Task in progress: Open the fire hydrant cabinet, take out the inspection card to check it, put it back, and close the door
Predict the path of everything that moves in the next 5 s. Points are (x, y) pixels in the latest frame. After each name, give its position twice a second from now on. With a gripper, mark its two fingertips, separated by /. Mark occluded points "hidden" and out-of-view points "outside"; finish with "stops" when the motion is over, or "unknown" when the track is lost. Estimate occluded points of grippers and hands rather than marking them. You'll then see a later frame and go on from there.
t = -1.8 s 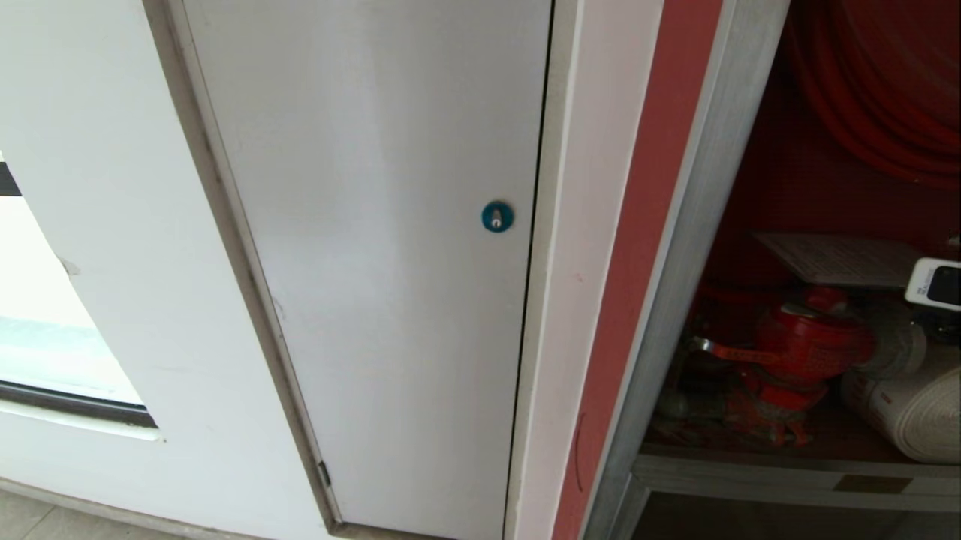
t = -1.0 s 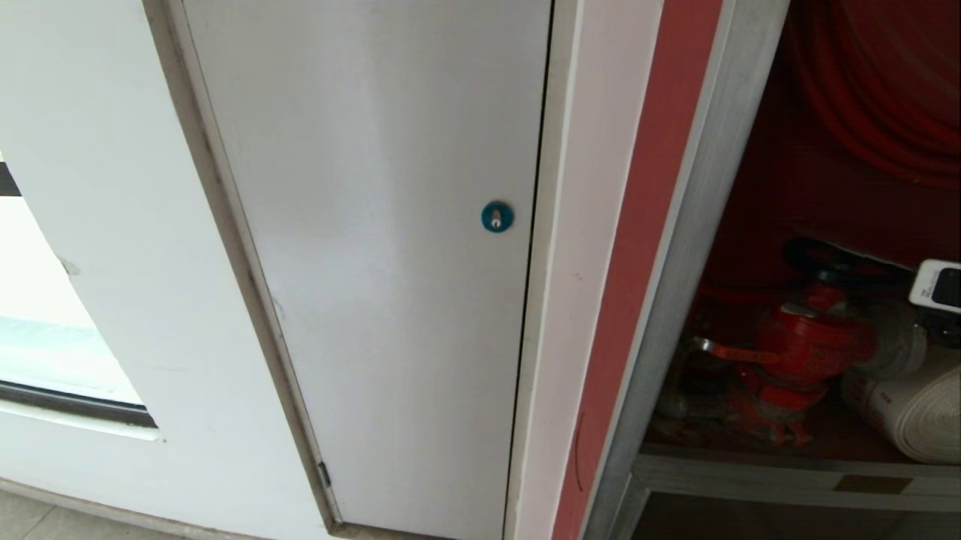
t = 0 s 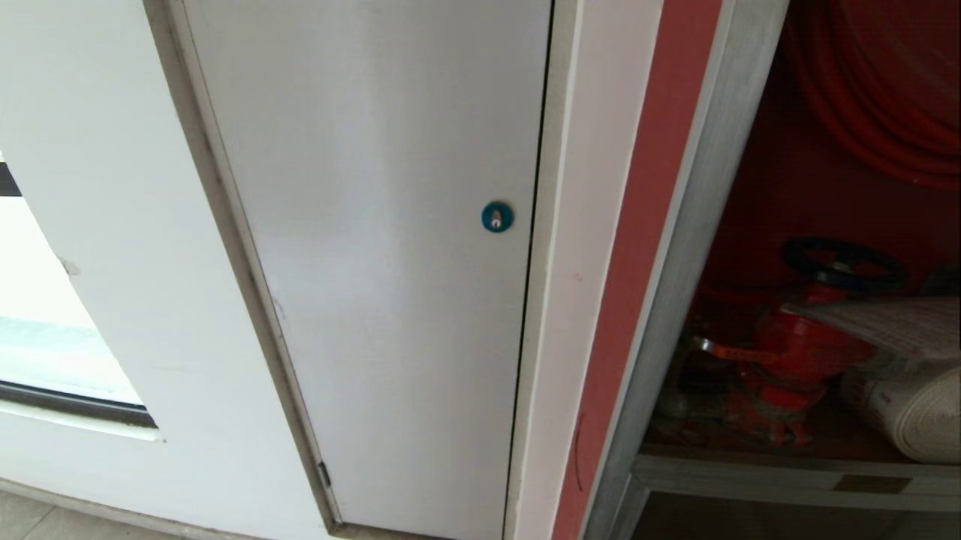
laminated inspection card: (922, 333) (914, 436) (894, 453) (862, 407) (841, 381) (837, 384) (841, 395) (809, 358) (742, 323) (675, 289) (624, 273)
right gripper: outside outside outside (934, 525)/(937, 521) (917, 509)/(921, 505) (904, 507)/(909, 502) (899, 519)/(904, 513) (859, 498)/(864, 492) (786, 467)/(791, 460) (713, 437)/(718, 428) (661, 423)/(666, 414)

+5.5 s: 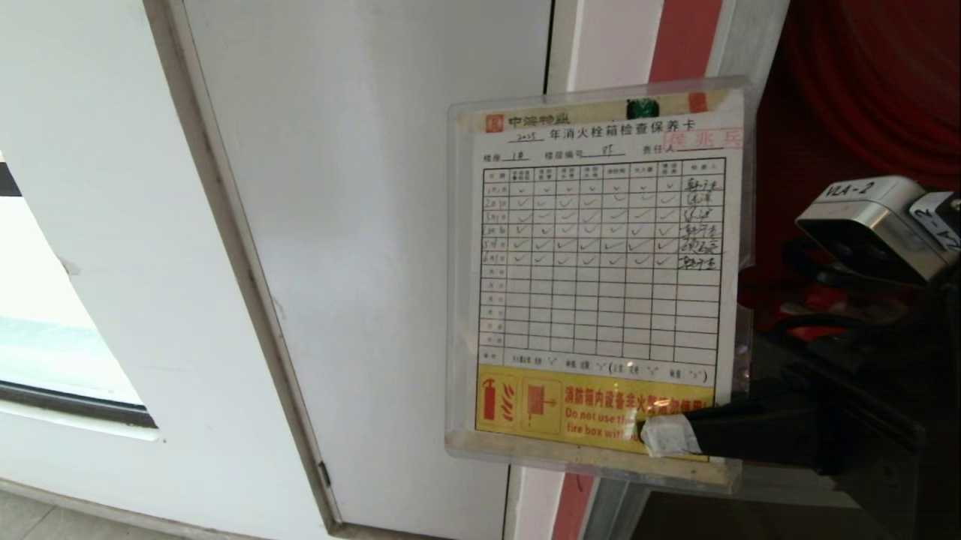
laminated inspection card: (598, 282) (586, 300) (594, 318) (603, 336) (599, 345) (595, 340) (611, 342) (676, 355) (788, 359) (871, 342) (917, 290)
right gripper: (641, 435)/(646, 426) (651, 477)/(656, 467) (681, 521)/(686, 514) (701, 538)/(705, 538) (696, 538)/(700, 538) (687, 538)/(691, 538) (687, 538)/(692, 536) (731, 529)/(735, 520) (841, 503)/(846, 497) outside outside

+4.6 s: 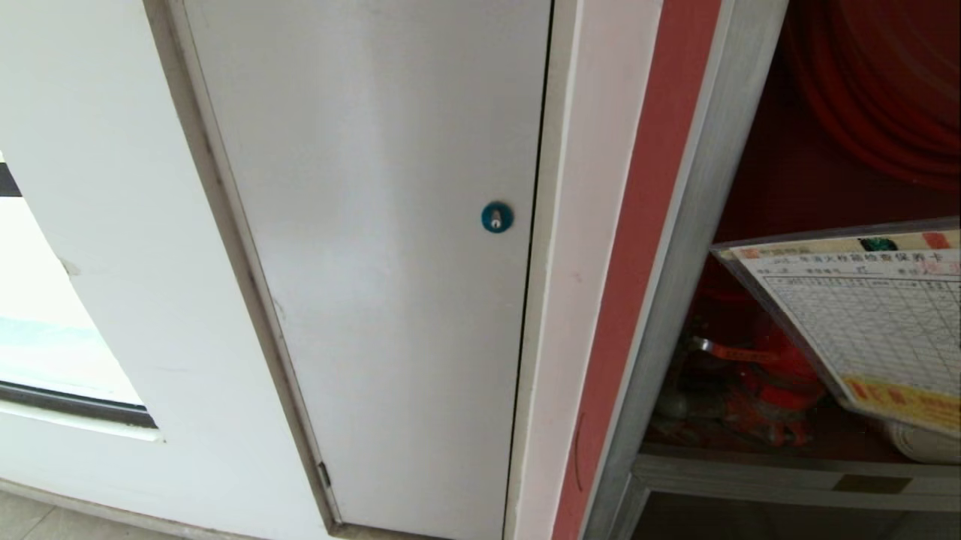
laminated inspection card: (886, 337) (925, 278) (917, 266) (900, 231) (897, 230) (891, 230) (879, 236) (871, 243) (870, 254) stops
right gripper: outside outside outside outside (948, 227)/(948, 236) (932, 223)/(932, 233) (917, 226)/(919, 252) (912, 227)/(915, 275) (921, 232)/(924, 291) (933, 243)/(936, 309) (946, 261)/(949, 324)

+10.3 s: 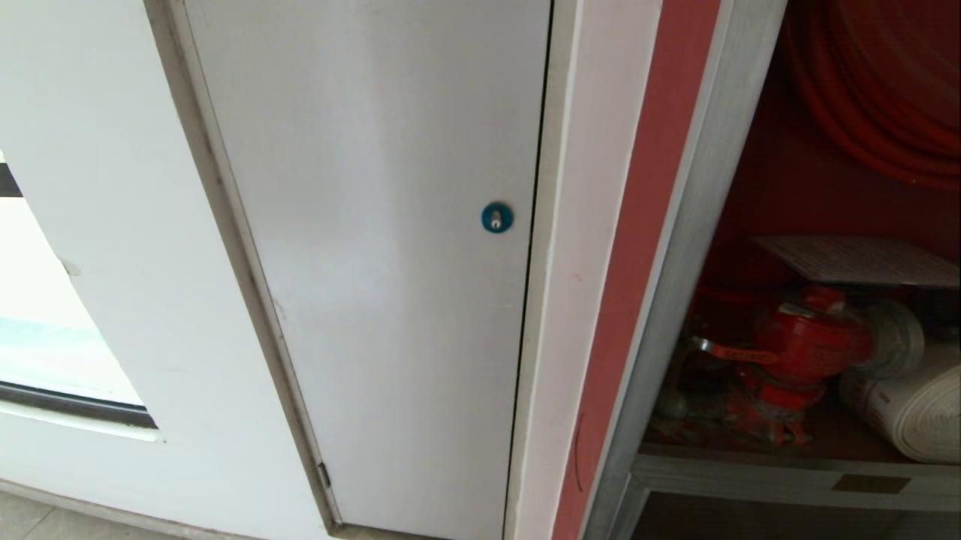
laminated inspection card: (869, 261) (869, 261) (853, 252) (794, 225) (749, 204) (718, 190) (699, 181) stops
metal-framed glass cabinet door: hidden hidden hidden hidden (952, 353) (941, 318) (932, 291) stops

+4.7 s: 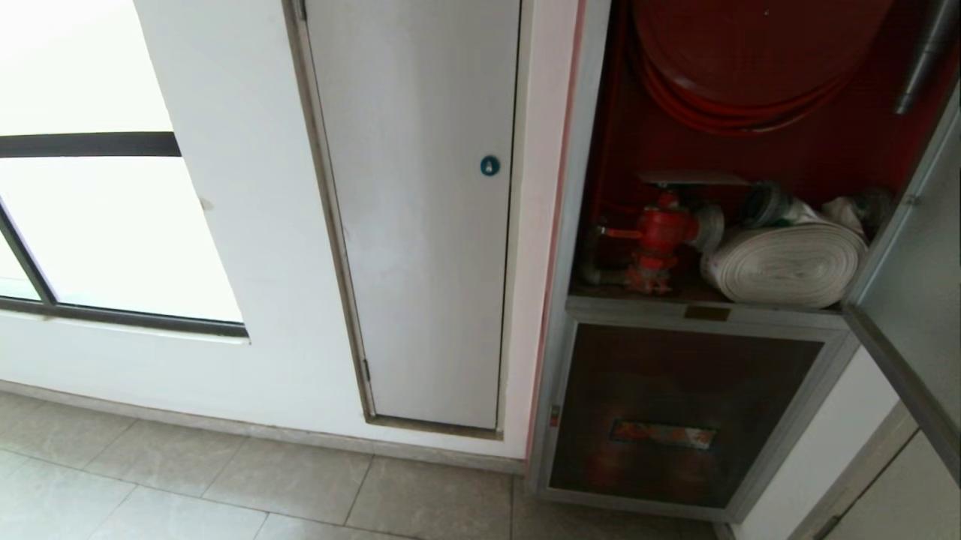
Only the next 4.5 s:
metal-framed glass cabinet door: (929, 285) (929, 285) (929, 285) (929, 285) (929, 285) (929, 285) (929, 286) (928, 291) (926, 302) (921, 321)

